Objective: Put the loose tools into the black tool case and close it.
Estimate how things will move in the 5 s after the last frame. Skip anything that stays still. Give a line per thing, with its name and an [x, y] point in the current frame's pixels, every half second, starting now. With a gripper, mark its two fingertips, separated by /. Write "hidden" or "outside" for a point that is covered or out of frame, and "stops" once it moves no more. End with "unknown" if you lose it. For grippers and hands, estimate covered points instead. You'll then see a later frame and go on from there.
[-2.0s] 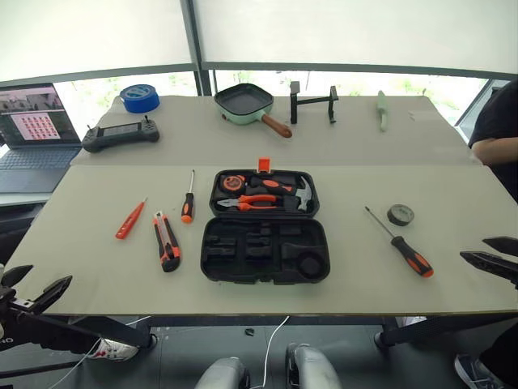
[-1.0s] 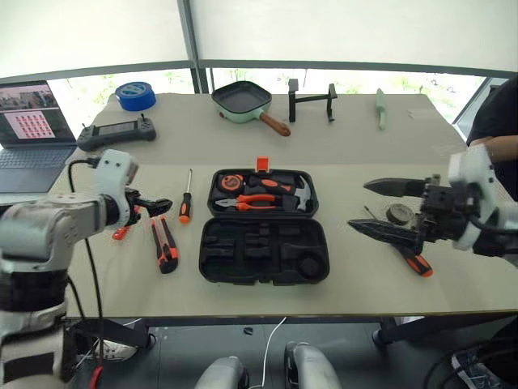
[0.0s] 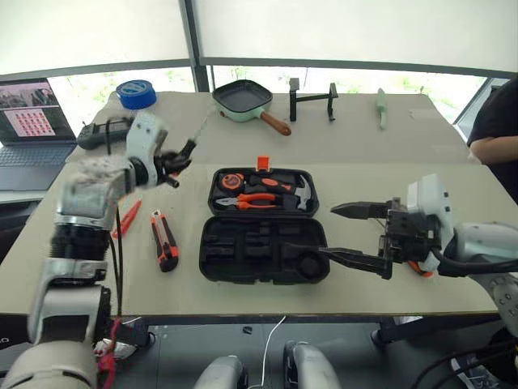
small orange-black screwdriver: [189, 147] [250, 207] [252, 225] [254, 222] [254, 222] [254, 222] [253, 222] [254, 223] [255, 224] [254, 224] [250, 224]
red voltage tester pen: [130, 220] [130, 220] hidden hidden hidden [134, 215] hidden [136, 214] [139, 213] [137, 214] [130, 218]
left gripper: [186, 157]/[191, 162] [232, 205]/[232, 218] [236, 219]/[235, 228] [240, 212]/[240, 220] [248, 212]/[247, 218] [259, 222]/[257, 228] [247, 218]/[245, 224] [256, 221]/[254, 227] [261, 222]/[259, 228] [245, 186]/[241, 212] [240, 204]/[236, 242]
right gripper: [330, 210]/[318, 250] [334, 215]/[321, 253] [335, 216]/[321, 252] [336, 214]/[321, 251] [336, 213]/[321, 249] [335, 212]/[319, 249] [336, 215]/[320, 250] [336, 216]/[319, 251] [335, 217]/[318, 252] [404, 231]/[376, 251] [424, 247]/[396, 259]

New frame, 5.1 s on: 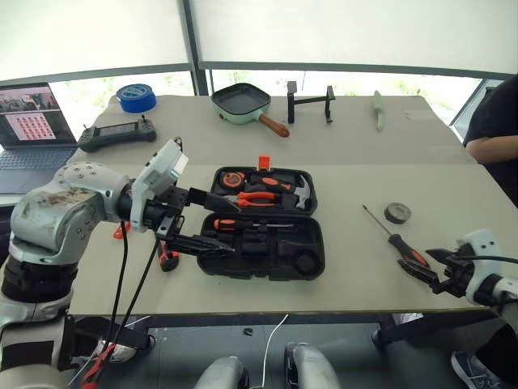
large orange-black screwdriver: [404, 247] [362, 242] [310, 234] [275, 232] stops
red voltage tester pen: [128, 219] [126, 219] [124, 219] [122, 220] [122, 220] [122, 220] [120, 221] [120, 221] [123, 219] [119, 221] [143, 209]
left gripper: [240, 211]/[236, 250] [234, 216]/[231, 256] [228, 220]/[226, 260] [226, 222]/[224, 261] [228, 219]/[225, 258] [227, 218]/[225, 257] [215, 216]/[218, 252] [142, 230]/[163, 255] [88, 242]/[110, 252] [125, 219]/[131, 223] [147, 204]/[152, 210]
right gripper: [425, 250]/[397, 261] [379, 243]/[362, 254] [325, 233]/[318, 245] [291, 224]/[291, 242] [282, 215]/[279, 241] [271, 217]/[268, 231] [265, 216]/[264, 224] [272, 199]/[270, 222] [282, 200]/[280, 241] [288, 202]/[281, 244] [307, 212]/[298, 254]

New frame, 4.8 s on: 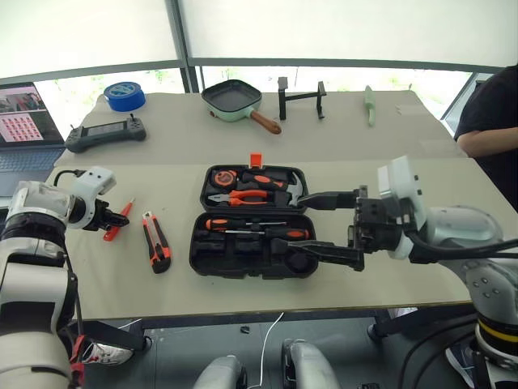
red voltage tester pen: [119, 221] [179, 191] [218, 223] [236, 237] [234, 237] [236, 237] [234, 238] [230, 239] [225, 242] [223, 242] [227, 241]
black tape roll: hidden [397, 211] [397, 211] [397, 211] hidden hidden hidden hidden hidden [384, 210] [388, 211]
left gripper: [124, 218]/[129, 221] [181, 184]/[185, 194] [218, 218]/[217, 227] [237, 229]/[234, 240] [234, 220]/[230, 238] [235, 222]/[232, 235] [235, 227]/[232, 235] [206, 238]/[207, 244] [112, 246]/[124, 253] [152, 236]/[159, 240] [167, 237]/[174, 241]
right gripper: [296, 201]/[287, 245] [323, 229]/[314, 269] [320, 228]/[309, 267] [318, 226]/[306, 264] [318, 225]/[305, 262] [319, 226]/[305, 261] [317, 227]/[304, 262] [306, 224]/[296, 261] [287, 209]/[282, 250] [277, 215]/[274, 256] [279, 218]/[272, 258]

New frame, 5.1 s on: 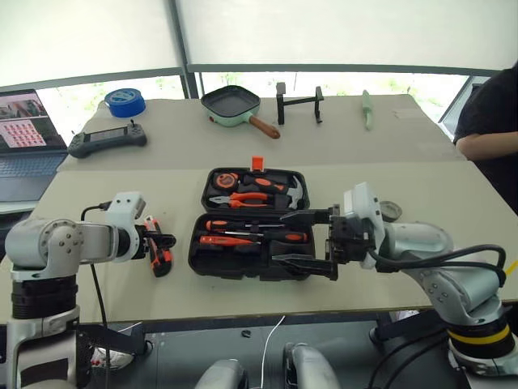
orange-black utility knife: [157, 247] [146, 236] [217, 248] [237, 259] [236, 259] [239, 261] [239, 261] [240, 260] [242, 262] [235, 260] [235, 260]
left gripper: [169, 238]/[176, 241] [155, 231]/[160, 234] [221, 239]/[218, 256] [240, 248]/[238, 269] [238, 246]/[232, 273] [237, 225]/[228, 256] [231, 251]/[228, 258] [229, 259]/[226, 266] [230, 230]/[228, 240] [227, 203]/[231, 240] [238, 202]/[242, 241]
right gripper: [280, 219]/[272, 259] [289, 229]/[283, 271] [302, 218]/[291, 256] [308, 234]/[298, 276] [304, 233]/[293, 276] [304, 233]/[293, 275] [308, 241]/[296, 282] [304, 229]/[291, 269] [350, 230]/[332, 262] [430, 218]/[404, 237] [392, 204]/[373, 219]

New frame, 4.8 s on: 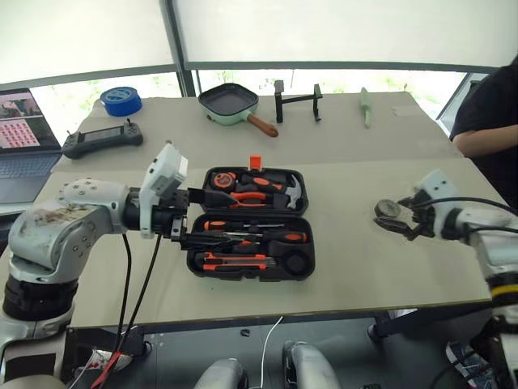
small orange-black screwdriver: [239, 225] [239, 225] [240, 225] [241, 224] [241, 224] [241, 224] [244, 227] [247, 231] [247, 234] [246, 246] [248, 258]
large orange-black screwdriver: [268, 235] [268, 235] [269, 235] [270, 234] [270, 234] [270, 234] [274, 236] [278, 239] [278, 241] [280, 253] [283, 266]
red voltage tester pen: [227, 241] [227, 241] [227, 241] [227, 241] [227, 241] [227, 241] [231, 244] [235, 249] [236, 252] [236, 266] [237, 280]
orange-black utility knife: [235, 260] [235, 260] [235, 260] [235, 260] [235, 260] [235, 260] [239, 264] [245, 269] [247, 273] [248, 288] [249, 304]
black tape roll: [386, 209] [384, 211] [339, 230] [305, 250] [298, 260] [296, 261] [302, 262] [308, 264] [311, 265] [315, 279] [319, 295]
black tool case: [252, 224] [252, 224] [253, 224] [254, 224] [254, 224] [254, 224] [257, 227] [261, 230] [262, 232] [263, 244] [265, 257]
left gripper: [238, 202]/[242, 240] [238, 202]/[243, 242] [232, 217]/[234, 256] [231, 227]/[227, 267] [233, 228]/[227, 268] [210, 210]/[211, 243] [203, 224]/[205, 247] [202, 248]/[202, 260] [200, 250]/[198, 256] [198, 249]/[197, 256] [193, 253]/[194, 259]
right gripper: [397, 202]/[374, 220] [385, 208]/[372, 217] [337, 232]/[324, 242] [303, 254]/[291, 266] [296, 260]/[293, 273] [311, 228]/[309, 246] [322, 235]/[319, 250] [329, 254]/[327, 264] [330, 249]/[329, 254] [328, 241]/[327, 246] [337, 247]/[336, 253]

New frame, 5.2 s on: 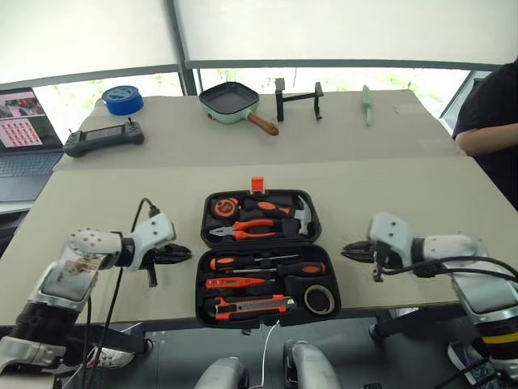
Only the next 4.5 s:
small orange-black screwdriver: [248, 261] [249, 259] [249, 257] [249, 255] [252, 223] [253, 207] hidden hidden hidden hidden
large orange-black screwdriver: [283, 269] [284, 267] [284, 264] [284, 262] [285, 228] [286, 212] hidden hidden hidden hidden
red voltage tester pen: [237, 283] [238, 281] [239, 278] [240, 276] [244, 239] [244, 217] hidden hidden hidden hidden
orange-black utility knife: [249, 307] [250, 305] [251, 301] [252, 298] [255, 258] [248, 229] hidden hidden hidden hidden
black tape roll: [319, 300] [320, 296] [320, 292] [321, 288] [317, 249] [314, 227] hidden hidden hidden hidden
black tool case: [265, 260] [266, 257] [267, 253] [267, 250] [269, 210] [270, 202] [272, 232] [278, 232] [281, 229] [280, 229]
left gripper: [190, 250]/[192, 256] [187, 234]/[190, 243] [195, 222]/[197, 229] [204, 210]/[203, 216] [207, 180]/[206, 187] [208, 183]/[210, 190] [171, 195]/[185, 209] [216, 189]/[217, 194] [237, 216]/[235, 222] [277, 225]/[275, 231]
right gripper: [343, 247]/[341, 253] [340, 229]/[336, 238] [327, 216]/[324, 224] [313, 203]/[312, 210] [321, 177]/[321, 183] [330, 187]/[328, 193] [362, 232]/[353, 242] [323, 264]/[320, 268] [325, 242]/[323, 246] [322, 258]/[320, 262]

